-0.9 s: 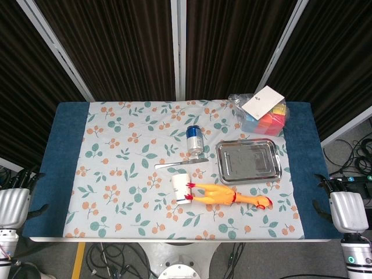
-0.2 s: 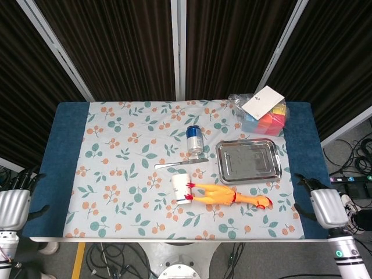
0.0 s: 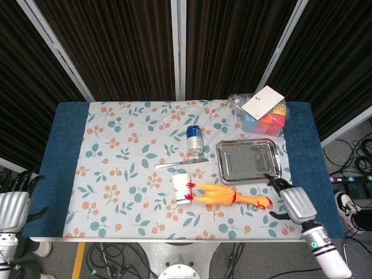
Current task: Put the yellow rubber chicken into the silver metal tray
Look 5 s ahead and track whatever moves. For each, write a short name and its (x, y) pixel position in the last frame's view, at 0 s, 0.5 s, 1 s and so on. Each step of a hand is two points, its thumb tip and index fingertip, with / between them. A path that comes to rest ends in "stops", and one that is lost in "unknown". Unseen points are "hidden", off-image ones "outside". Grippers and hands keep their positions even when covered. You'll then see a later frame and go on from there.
yellow rubber chicken: (226, 196) (226, 196) (226, 196) (226, 192) (225, 176) (200, 152) (169, 152) (156, 154) (153, 153) (152, 152) (153, 148)
left robot hand: (48, 208)/(45, 177) (46, 211)/(43, 180) (45, 212)/(42, 181) (54, 203)/(53, 172) (82, 189)/(83, 156) (121, 178)/(128, 139) (136, 171)/(143, 132) (140, 167)/(145, 133) (139, 161)/(142, 136) (139, 157)/(140, 138) (140, 156)/(141, 134)
right robot hand: (270, 212)/(267, 184) (251, 207)/(245, 186) (242, 206)/(234, 188) (243, 198)/(237, 186) (245, 180)/(239, 169) (222, 156)/(214, 144) (185, 154)/(177, 140) (172, 155)/(163, 142) (170, 159)/(160, 146) (169, 160)/(159, 147) (170, 156)/(159, 143)

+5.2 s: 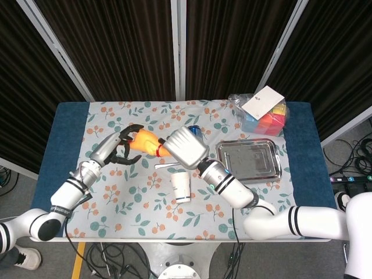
yellow rubber chicken: (153, 145) (155, 148) (164, 151) (151, 154) (150, 155) (151, 155) (162, 156) (209, 155) (255, 162) (252, 164) (253, 168)
left robot hand: (141, 156)/(141, 131) (139, 159)/(139, 135) (135, 166)/(138, 127) (144, 165)/(146, 127) (141, 161)/(144, 138) (141, 160)/(143, 140) (139, 163)/(141, 126) (112, 167)/(112, 128) (96, 170)/(91, 132) (91, 171)/(87, 134) (83, 171)/(78, 134)
right robot hand: (170, 155)/(159, 141) (173, 156)/(162, 143) (184, 158)/(171, 141) (173, 160)/(159, 144) (173, 164)/(160, 149) (174, 165)/(162, 151) (184, 163)/(173, 148) (235, 164)/(227, 149) (276, 173)/(271, 161) (271, 177)/(267, 164) (282, 178)/(282, 143)

